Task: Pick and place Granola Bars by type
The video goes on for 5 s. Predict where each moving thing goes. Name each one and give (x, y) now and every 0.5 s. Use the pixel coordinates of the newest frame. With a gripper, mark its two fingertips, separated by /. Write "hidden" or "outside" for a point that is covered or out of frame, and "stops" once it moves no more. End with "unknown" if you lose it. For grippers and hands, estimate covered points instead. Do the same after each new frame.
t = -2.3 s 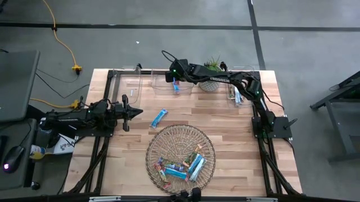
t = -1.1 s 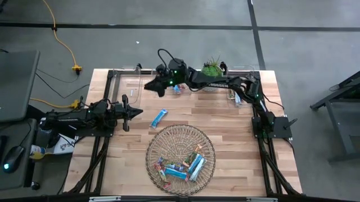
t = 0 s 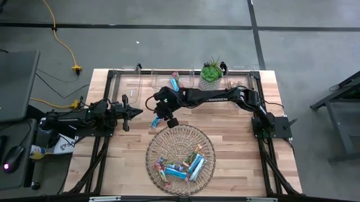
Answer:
blue granola bar: (159, 118) (159, 118) (159, 118) (159, 118) (159, 118) (159, 117) (156, 109) (146, 88) (139, 76) (135, 71) (134, 74)
robot's right gripper: (156, 118)/(154, 114) (158, 120)/(156, 116) (159, 121)/(156, 115) (160, 123)/(156, 116) (159, 123)/(158, 117) (159, 120)/(159, 119) (156, 112)/(156, 111) (141, 91)/(141, 90) (138, 71)/(139, 70) (132, 67)/(132, 66) (132, 78)/(132, 77)

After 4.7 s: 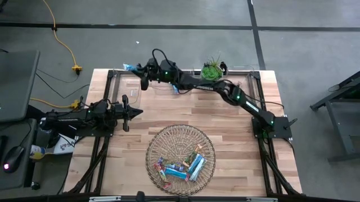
blue granola bar: (133, 69) (134, 78) (134, 76) (133, 81) (141, 84) (150, 86) (157, 89) (154, 90) (148, 89) (141, 89) (140, 88)
robot's left gripper: (143, 112)/(143, 112) (143, 112)/(143, 112) (143, 112)/(143, 112) (143, 112)/(143, 112) (143, 112)/(143, 112) (143, 112)/(143, 112) (143, 110)/(143, 110) (141, 107)/(141, 107) (135, 101)/(134, 103) (131, 90)/(130, 97) (141, 85)/(141, 93)
robot's right gripper: (132, 70)/(133, 70) (132, 79)/(133, 79) (132, 76)/(133, 76) (131, 81)/(131, 80) (133, 85)/(133, 84) (147, 87)/(147, 86) (159, 91)/(159, 90) (156, 94)/(156, 93) (150, 91)/(151, 90) (142, 91)/(142, 90) (140, 90)/(140, 89)

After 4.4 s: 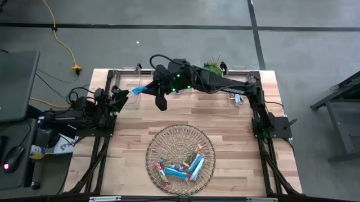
blue granola bar: (142, 89) (140, 89) (139, 88) (138, 87) (139, 87) (139, 87) (140, 87) (140, 86) (129, 78) (115, 79) hidden
robot's left gripper: (130, 91)/(129, 98) (140, 86)/(140, 94) (140, 83)/(140, 92) (140, 86)/(140, 88) (140, 86)/(140, 88) (140, 86)/(140, 88) (140, 85)/(140, 87) (139, 83)/(139, 85) (130, 75)/(131, 76) (119, 78)/(120, 78) (116, 84)/(118, 84)
robot's right gripper: (143, 91)/(143, 90) (140, 90)/(140, 89) (140, 90)/(140, 89) (140, 90)/(140, 89) (140, 90)/(140, 89) (140, 91)/(141, 84) (141, 96)/(142, 87) (160, 95)/(163, 88) (172, 103)/(174, 99) (172, 113)/(173, 109) (172, 129)/(174, 124)

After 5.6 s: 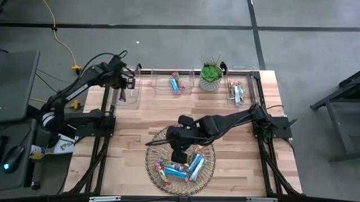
blue granola bar: (123, 94) (127, 96) (130, 97) stops
robot's left gripper: (124, 86)/(126, 86) (130, 88)/(131, 88) (133, 93)/(134, 93) (130, 96)/(132, 96) (128, 95)/(134, 96) (132, 88)/(137, 89) (139, 82)/(141, 84) (140, 95)/(141, 99) (138, 102)/(140, 106) stops
robot's right gripper: (172, 144)/(173, 139) (172, 145)/(173, 140) (174, 145)/(175, 140) (174, 145)/(175, 140) (174, 145)/(175, 140) (174, 145)/(175, 140) (174, 144)/(175, 139) (175, 143)/(176, 138) (183, 134)/(185, 129) (208, 121)/(210, 115) (233, 112)/(234, 109)

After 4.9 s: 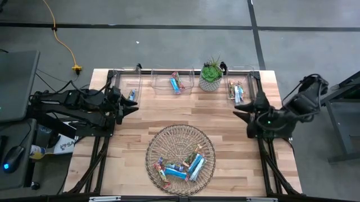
robot's left gripper: (138, 104)/(139, 108) (138, 103)/(139, 107) (137, 100)/(139, 105) (137, 98)/(139, 102) (138, 98)/(140, 102) (139, 99)/(141, 103) (141, 104)/(142, 108) (147, 115)/(148, 120) (155, 132)/(154, 137) (160, 148)/(157, 153) (163, 154)/(160, 160)
robot's right gripper: (232, 112)/(234, 107) (233, 114)/(233, 111) (230, 109)/(230, 106) (225, 115)/(225, 113) (223, 122)/(223, 120) stops

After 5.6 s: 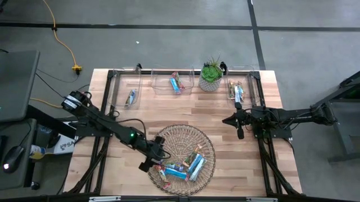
purple granola bar: (171, 164) (171, 164) (171, 164) (172, 164) (172, 164) (172, 164) (173, 164) (182, 163) (198, 160) (183, 129) (154, 88)
robot's left gripper: (165, 157)/(160, 165) (166, 157)/(161, 165) (169, 155)/(165, 164) (168, 157)/(164, 165) (168, 157)/(164, 165) (167, 158)/(165, 162) (167, 159)/(166, 161) (174, 159)/(173, 161) (192, 155)/(191, 157) (184, 139)/(183, 142) (143, 76)/(144, 78)

